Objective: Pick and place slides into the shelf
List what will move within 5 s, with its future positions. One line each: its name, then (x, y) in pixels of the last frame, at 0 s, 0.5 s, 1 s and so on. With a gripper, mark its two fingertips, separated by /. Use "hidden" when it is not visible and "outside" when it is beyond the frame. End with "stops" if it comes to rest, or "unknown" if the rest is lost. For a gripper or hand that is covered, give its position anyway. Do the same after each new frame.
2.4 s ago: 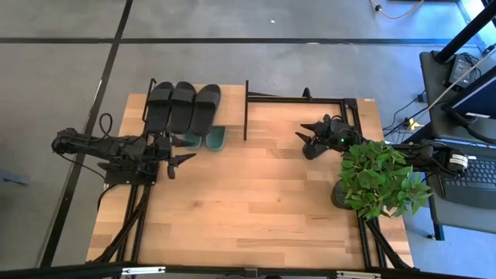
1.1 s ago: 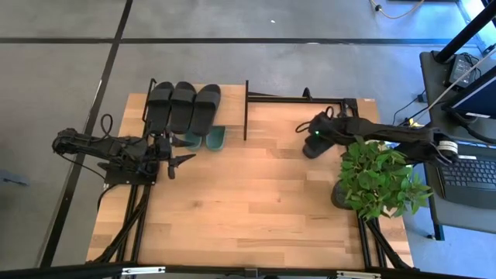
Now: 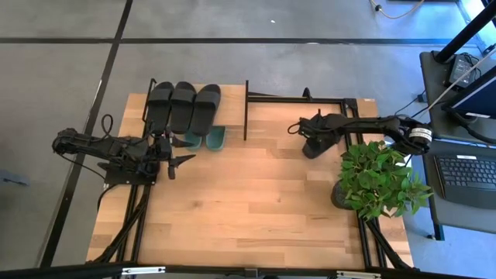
black slide sandal: (322, 140) (322, 139) (321, 135) (308, 127) (275, 114) (243, 101) (239, 103) (236, 105) (233, 107) stops
right gripper: (323, 142)/(319, 130) (322, 138)/(320, 133) (321, 134)/(319, 129) (306, 126)/(305, 122) (272, 113)/(272, 109) (237, 101)/(238, 97) (233, 103)/(234, 99) (228, 105)/(229, 101) (225, 106)/(226, 102) stops

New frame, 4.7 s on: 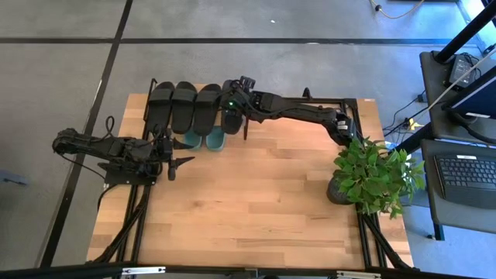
left gripper: (195, 157)/(194, 146) (195, 157)/(194, 146) (195, 157)/(194, 146) (195, 157)/(194, 146) (196, 156)/(195, 146) (196, 159)/(195, 149) (197, 157)/(195, 147) (196, 146)/(192, 137) (208, 148)/(204, 138) (213, 137)/(205, 126) (211, 138)/(204, 128)
right gripper: (224, 105)/(225, 102) (224, 105)/(225, 102) (223, 106)/(224, 101) (220, 109)/(224, 97) (227, 109)/(232, 97) (248, 112)/(253, 100) (265, 120)/(270, 109) (274, 135)/(277, 124) stops

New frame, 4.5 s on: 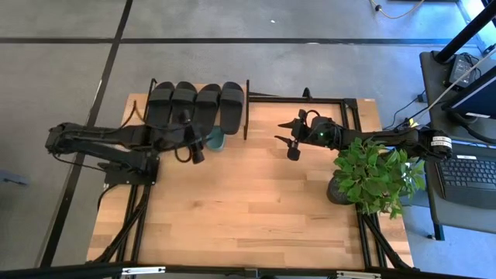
left gripper: (213, 137)/(205, 126) (211, 138)/(204, 128) (209, 139)/(202, 129) (207, 138)/(202, 130) (208, 134)/(204, 127) (209, 136)/(204, 128) (204, 139)/(200, 131) (199, 143)/(195, 134) (194, 147)/(191, 137) stops
right gripper: (274, 136)/(277, 125) (275, 137)/(278, 126) (275, 138)/(278, 127) (275, 139)/(278, 127) (275, 139)/(278, 127) (277, 138)/(280, 127) (285, 137)/(288, 126) (293, 136)/(296, 126) (301, 135)/(304, 126) (307, 138)/(310, 128) (308, 137)/(312, 128)

